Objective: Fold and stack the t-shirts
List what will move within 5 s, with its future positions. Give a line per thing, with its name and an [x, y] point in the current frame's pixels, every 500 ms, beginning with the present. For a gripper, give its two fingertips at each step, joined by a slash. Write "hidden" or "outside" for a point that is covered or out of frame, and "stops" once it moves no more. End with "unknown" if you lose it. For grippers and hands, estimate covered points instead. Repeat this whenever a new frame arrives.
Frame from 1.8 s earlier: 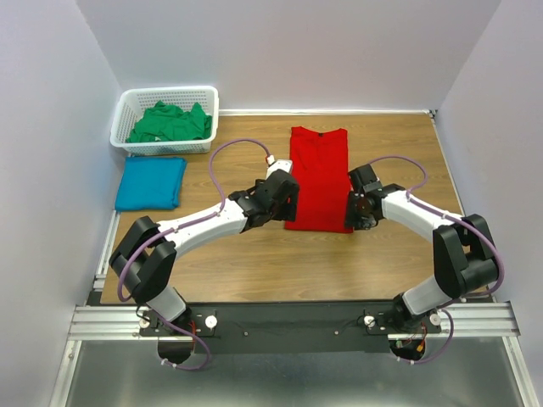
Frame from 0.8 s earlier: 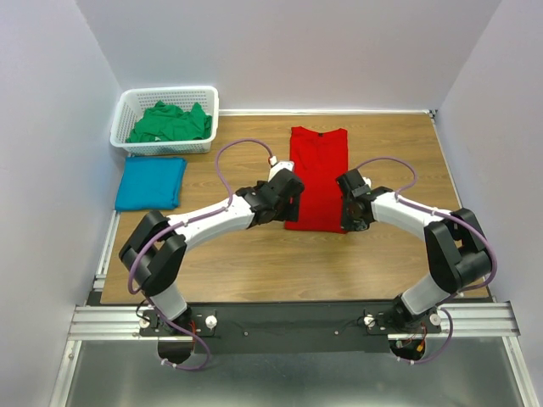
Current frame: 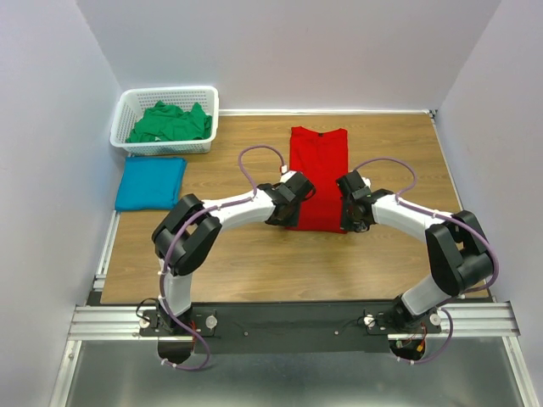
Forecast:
red t-shirt: [319, 181] [319, 181] [319, 181] [310, 199] [306, 246] [308, 226] [311, 210] [312, 203] [312, 224] [312, 246] [309, 231]
robot's left gripper: [278, 222]/[291, 224] [284, 225]/[293, 226] [292, 227]/[292, 227] [277, 247]/[277, 247] [272, 296]/[272, 296] [282, 239]/[282, 239] [282, 210]/[282, 210] [282, 205]/[282, 205] [284, 272]/[284, 272] [286, 291]/[286, 291] [278, 208]/[278, 208]
robot's right gripper: [346, 230]/[346, 230] [346, 230]/[346, 230] [346, 230]/[346, 230] [331, 253]/[331, 253] [337, 297]/[337, 297] [336, 233]/[336, 233] [344, 204]/[344, 204] [341, 197]/[341, 197] [348, 263]/[348, 263] [345, 275]/[345, 275] [335, 199]/[335, 199]

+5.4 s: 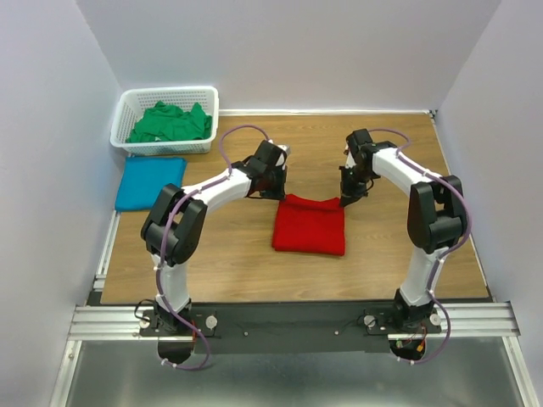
robot's left gripper: [284, 198]/[284, 198] [276, 190]/[289, 192] [290, 197]/[292, 198] [293, 186]/[293, 187] [284, 179]/[289, 179] [296, 227]/[299, 227] [285, 236]/[285, 236] [276, 225]/[277, 224] [206, 172]/[225, 165] [178, 190]/[199, 183] [178, 189]/[198, 183]
robot's right gripper: [341, 206]/[341, 206] [343, 196]/[351, 197] [325, 196]/[332, 199] [332, 191]/[335, 195] [340, 180]/[343, 185] [337, 224]/[339, 231] [334, 241]/[335, 248] [339, 218]/[344, 225] [301, 212]/[309, 213] [268, 240]/[278, 237] [284, 225]/[296, 224]

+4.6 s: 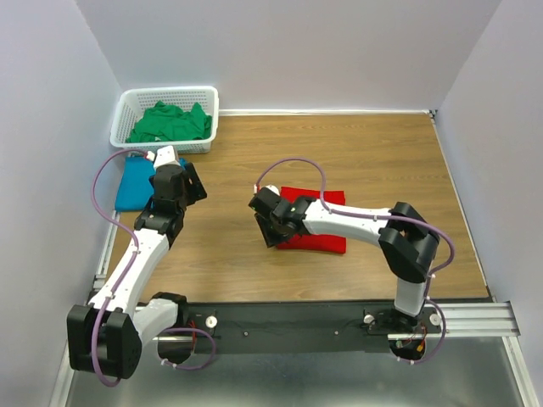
robot's left gripper: [178, 190]/[199, 183] [178, 189]/[198, 183] [178, 189]/[198, 183] [178, 189]/[198, 183] [178, 189]/[198, 183] [177, 189]/[198, 183] [179, 189]/[199, 183] [201, 191]/[221, 188] [255, 213]/[271, 208] [278, 224]/[293, 216] [281, 229]/[291, 222]
robot's right gripper: [269, 242]/[277, 239] [289, 217]/[300, 218] [293, 232]/[299, 238] [296, 230]/[301, 237] [272, 218]/[283, 219] [273, 246]/[283, 241] [278, 250]/[287, 244] [283, 246]/[283, 246] [285, 235]/[285, 235] stops

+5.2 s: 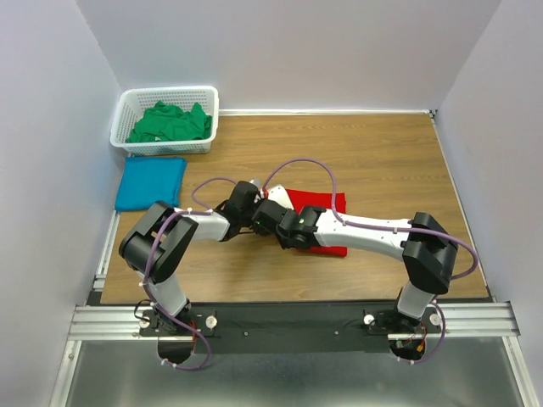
red t-shirt: [313, 222] [286, 207] [258, 192] [223, 187] [194, 185] [168, 181] [155, 183] [150, 183] [147, 182] [145, 182] [142, 183]
robot's left gripper: [284, 227]/[287, 225] [281, 212]/[281, 212] [240, 187]/[240, 187] [193, 187]/[193, 187] [167, 177]/[167, 177] [143, 167]/[143, 167] [122, 170]/[122, 170] [116, 174]/[116, 174] [114, 177]/[114, 177] [108, 172]/[108, 172] [101, 175]/[113, 169]
robot's right gripper: [289, 236]/[289, 236] [284, 237]/[292, 233] [310, 221]/[338, 216] [324, 219]/[352, 214] [322, 221]/[349, 215] [319, 218]/[346, 211] [318, 216]/[345, 209] stops

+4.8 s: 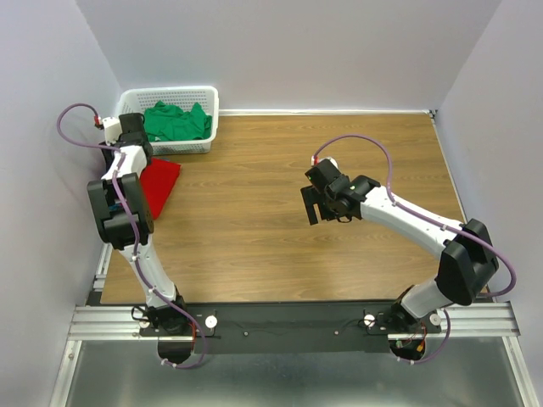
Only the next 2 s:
robot's left gripper: [106, 173]/[109, 171] [106, 172]/[120, 163] [219, 148]/[244, 145] [142, 176]/[173, 168] [138, 201]/[164, 190]
robot's right gripper: [315, 217]/[341, 210] [317, 216]/[343, 209] [336, 188]/[365, 188] [409, 163]/[442, 176] [425, 186]/[457, 202]

